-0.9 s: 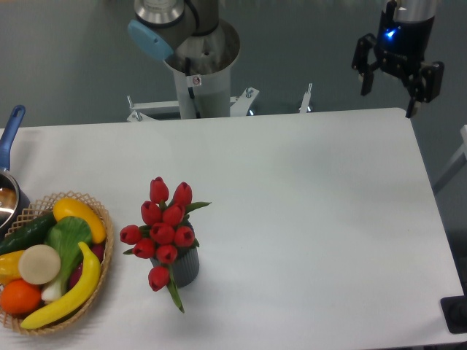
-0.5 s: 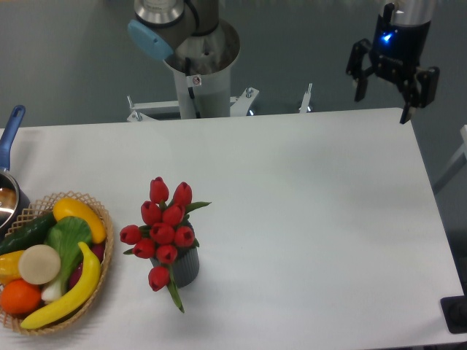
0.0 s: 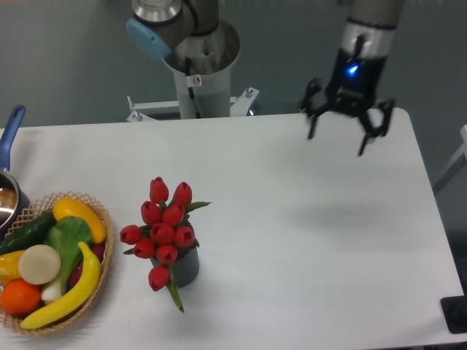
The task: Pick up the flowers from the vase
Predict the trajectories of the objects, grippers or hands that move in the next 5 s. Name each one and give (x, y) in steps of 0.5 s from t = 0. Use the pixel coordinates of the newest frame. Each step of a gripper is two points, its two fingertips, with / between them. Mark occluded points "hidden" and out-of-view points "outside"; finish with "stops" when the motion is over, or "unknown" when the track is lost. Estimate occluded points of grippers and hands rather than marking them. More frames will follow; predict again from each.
bouquet of red tulips: (166, 236) (166, 236) (166, 236) (166, 236) (166, 236) (161, 240) (158, 241) (158, 233) (159, 223) (162, 206) (182, 178)
gripper: (362, 149)/(315, 135) (282, 192)/(241, 170) (230, 226)/(196, 196) (204, 234)/(173, 201) (191, 250)/(162, 214) (177, 251)/(157, 224) (169, 246)/(158, 231) (168, 242)/(158, 229) (167, 229)/(156, 216) (167, 216)/(154, 202) (176, 191)/(160, 176)

